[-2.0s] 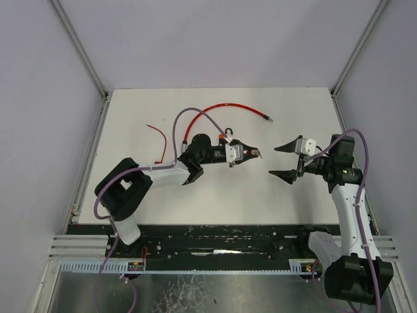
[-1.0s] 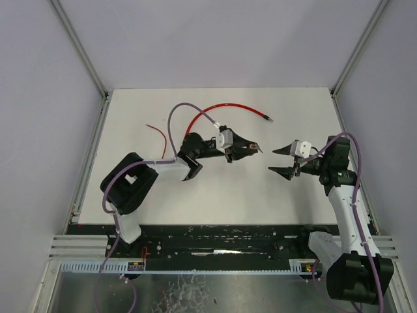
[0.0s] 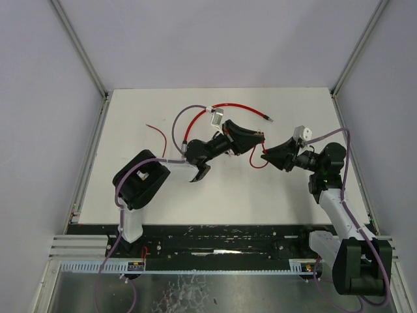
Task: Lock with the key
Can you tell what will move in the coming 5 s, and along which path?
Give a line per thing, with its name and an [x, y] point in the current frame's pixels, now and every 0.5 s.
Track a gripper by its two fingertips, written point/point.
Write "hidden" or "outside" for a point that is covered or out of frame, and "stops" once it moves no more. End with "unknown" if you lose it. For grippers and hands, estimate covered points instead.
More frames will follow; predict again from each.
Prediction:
red cable padlock with key: [259, 149] [260, 149] [260, 149] [260, 149] [260, 150] [261, 150] [257, 150] [252, 148] [251, 147] [257, 146] [263, 145]
robot's left gripper: [263, 133]/[263, 134] [266, 133]/[266, 135] [265, 131]/[266, 133] [263, 132]/[264, 134] [264, 134]/[264, 136] [264, 135]/[265, 137] [259, 132]/[260, 133] [254, 130]/[255, 132] [255, 129]/[256, 131] [260, 128]/[261, 129] [266, 128]/[267, 130]
robot's right gripper: [261, 156]/[262, 152] [262, 153]/[262, 153] [263, 152]/[263, 152] [262, 153]/[262, 153] [262, 155]/[262, 155] [262, 156]/[262, 156] [260, 154]/[260, 154] [254, 155]/[254, 155] [253, 153]/[253, 153] [259, 149]/[259, 149] [266, 149]/[266, 149]

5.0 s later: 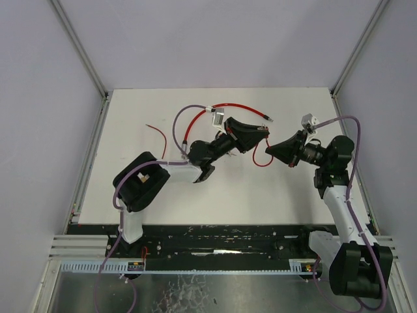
robot's left gripper: [267, 128]/[267, 129] [266, 129]/[266, 131] [262, 128]/[263, 132] [262, 130]/[262, 134] [264, 133]/[264, 134] [264, 134]/[264, 135] [271, 131]/[272, 133] [272, 130]/[272, 132] [274, 131]/[274, 132] [278, 129]/[278, 131] [274, 132]/[273, 134]
robot's right gripper: [267, 149]/[267, 149] [268, 150]/[268, 150] [268, 150]/[268, 150] [267, 150]/[267, 150] [263, 151]/[263, 151] [257, 154]/[257, 154] [266, 147]/[266, 147] stops

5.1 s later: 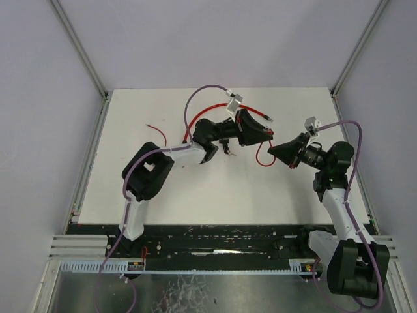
red cable padlock with key: [267, 145] [259, 160] [246, 167] [249, 175] [252, 176] [252, 177] [250, 179] [246, 183] [246, 183] [248, 185] [250, 183]
robot's left gripper: [274, 134]/[274, 136] [267, 156]/[267, 159] [255, 168]/[254, 171] [258, 177]/[257, 179] [261, 177]/[260, 180] [260, 179]/[259, 182] [259, 182]/[258, 185] [258, 187]/[257, 189] [257, 186]/[256, 188] [259, 187]/[257, 189] [252, 187]/[251, 189]
robot's right gripper: [269, 149]/[269, 149] [270, 157]/[277, 139] [266, 184]/[266, 163] [260, 182]/[260, 168] [258, 181]/[257, 173] [257, 179]/[257, 176] [257, 181]/[257, 179] [255, 185]/[255, 184] [256, 184]/[256, 184] [259, 186]/[259, 186] [266, 192]/[261, 182]

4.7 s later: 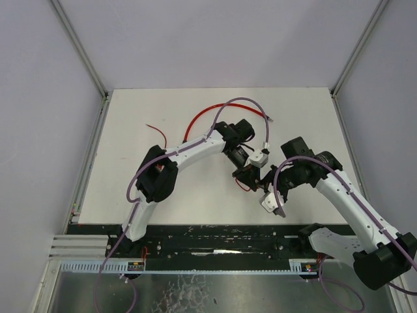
red cable padlock with key: [249, 185] [251, 181] [251, 179] [251, 179] [251, 179] [250, 174] [244, 157] [242, 144] [244, 142] [246, 143] [249, 141]
robot's left gripper: [260, 187]/[258, 189] [253, 181]/[252, 184] [261, 180]/[260, 182] [261, 181]/[260, 184] [261, 182]/[260, 185] [258, 176]/[257, 179] [254, 162]/[254, 165] [245, 126]/[246, 128] [247, 127]/[247, 127] [248, 128]/[248, 129] [253, 126]/[253, 127]
robot's right gripper: [259, 186]/[259, 186] [264, 192]/[261, 180] [260, 188]/[259, 179] [260, 182]/[259, 176] [259, 179]/[259, 179] [256, 175]/[256, 175] [261, 172]/[265, 157] [247, 161]/[251, 146] [249, 151]/[250, 143] [245, 150]/[245, 146] [243, 146]/[243, 146]

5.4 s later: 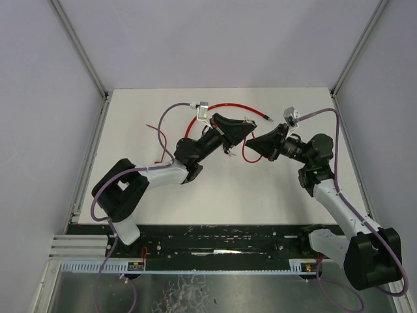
red cable padlock with key: [251, 140] [255, 136] [260, 137] [251, 150] [245, 151] [242, 150] [246, 146] [244, 149] [239, 154] [242, 169] [244, 177]
robot's left gripper: [255, 123]/[256, 124] [260, 118]/[262, 120] [263, 121]/[264, 122] [257, 133]/[258, 134] [251, 135]/[252, 136] [249, 134]/[249, 134] [249, 133]/[250, 134] [258, 131]/[258, 132] [243, 141]/[244, 143] [252, 172]/[252, 175] [257, 180]/[256, 183]
robot's right gripper: [246, 143]/[246, 143] [249, 138]/[249, 138] [255, 140]/[255, 140] [249, 149]/[250, 146] [247, 151]/[249, 147] [244, 153]/[245, 151] [242, 151]/[242, 151] [252, 147]/[252, 147] [263, 163]/[267, 144] [261, 182]/[260, 167] [255, 187]/[253, 180]

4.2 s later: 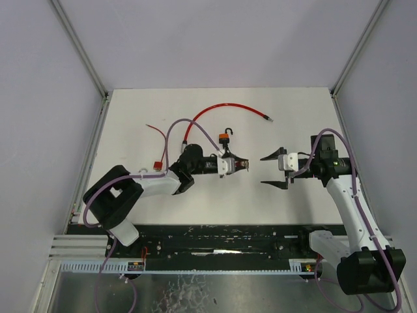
red cable padlock with key: [241, 164] [243, 172] [244, 181] [246, 184] [246, 184] [244, 175] [243, 184] [244, 190] [245, 189] [246, 187] [246, 184]
robot's left gripper: [250, 162]/[250, 165] [255, 177]/[255, 180] [257, 184]/[256, 187] [256, 187]/[255, 189] [256, 187]/[255, 189] [252, 174]/[251, 177] [257, 184]/[255, 186] [258, 192]/[256, 193] [257, 192]/[255, 193] [260, 187]/[257, 190] [257, 170]/[250, 182]
robot's right gripper: [261, 182]/[260, 161] [257, 185]/[255, 177] [255, 185]/[253, 180] [253, 186]/[253, 184] [253, 186]/[253, 185] [264, 178]/[264, 159] [263, 193]/[258, 169] [256, 197]/[249, 179] [253, 193]/[248, 182] [252, 190]/[248, 181] [254, 187]/[251, 178]

